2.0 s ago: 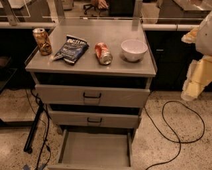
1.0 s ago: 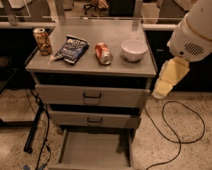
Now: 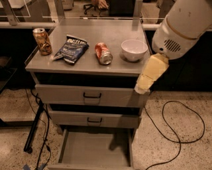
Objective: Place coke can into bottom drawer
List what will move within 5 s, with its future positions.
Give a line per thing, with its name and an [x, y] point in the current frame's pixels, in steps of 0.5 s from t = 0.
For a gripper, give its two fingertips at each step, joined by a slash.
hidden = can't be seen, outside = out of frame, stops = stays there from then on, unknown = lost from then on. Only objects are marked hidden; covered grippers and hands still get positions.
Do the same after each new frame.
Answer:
robot gripper: [139, 91]/[160, 50] [129, 86]/[152, 50] [123, 82]/[148, 50] [121, 76]/[148, 47] [117, 70]/[146, 45] [112, 66]/[143, 43] [107, 61]/[141, 42] [102, 56]/[137, 39] [98, 50]/[133, 36] [92, 47]/[128, 34] [86, 44]/[121, 33]

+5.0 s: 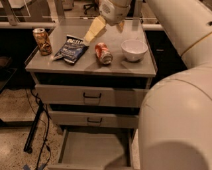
robot gripper: [86, 44]/[121, 33] [85, 45]/[119, 34] [83, 46]/[117, 36] [83, 48]/[115, 38] [81, 50]/[113, 40] [79, 52]/[111, 42] [79, 54]/[110, 45] [82, 56]/[111, 46] [85, 57]/[110, 48] [88, 57]/[107, 49] [92, 57]/[105, 50]

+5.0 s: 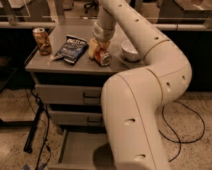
red coke can: [101, 55] [101, 53] [101, 51] [102, 49] [103, 47] [103, 52] [106, 61] [105, 63] [108, 70] [111, 81] [112, 86]
robot gripper: [92, 57]/[105, 50] [92, 54]/[105, 47] [91, 52]/[104, 45] [91, 49]/[105, 43] [91, 47]/[105, 41] [91, 52]/[105, 45] [94, 61]/[108, 54] [93, 62]/[107, 55] [95, 70]/[110, 62] [98, 80]/[113, 73] [99, 85]/[113, 78]

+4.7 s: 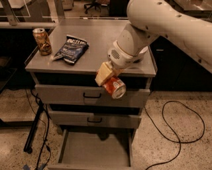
red coke can: [112, 85] [112, 87] [111, 98] [109, 112] [107, 120] [104, 129] [103, 136] [103, 141] [104, 149] [104, 156] [104, 158]
robot gripper: [99, 84]/[114, 76] [98, 86]/[113, 78] [98, 97]/[112, 90] [96, 110]/[111, 104] [94, 117]/[109, 112] [93, 127]/[107, 122] [92, 133]/[106, 129] [93, 138]/[106, 135] [95, 145]/[107, 143] [95, 151]/[108, 150] [96, 153]/[109, 153]

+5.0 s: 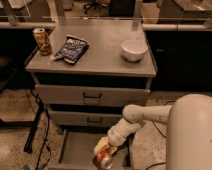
red coke can: [104, 158] [105, 161] [106, 162] [106, 162] [104, 160] [103, 157] [103, 154] [102, 151] [102, 150] [102, 150] [100, 151]
robot gripper: [96, 153]/[109, 153] [97, 155]/[110, 158] [99, 155]/[111, 161] [100, 154]/[112, 161] [98, 152]/[109, 159] [98, 148]/[108, 157] [97, 145]/[108, 154] [98, 143]/[107, 152] [98, 142]/[107, 152] [99, 141]/[107, 152] [96, 142]/[104, 153]

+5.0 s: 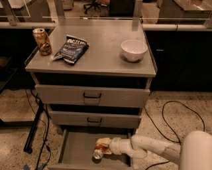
red coke can: [100, 151] [98, 151] [96, 151] [97, 150] [97, 151] [96, 151] [96, 153] [94, 154] [93, 156] stops
robot gripper: [96, 142]/[104, 153] [95, 143]/[103, 153] [94, 143]/[101, 154] [95, 143]/[101, 154] [95, 143]/[101, 154] [95, 144]/[100, 155] [94, 145]/[100, 156] [93, 146]/[98, 158] stops

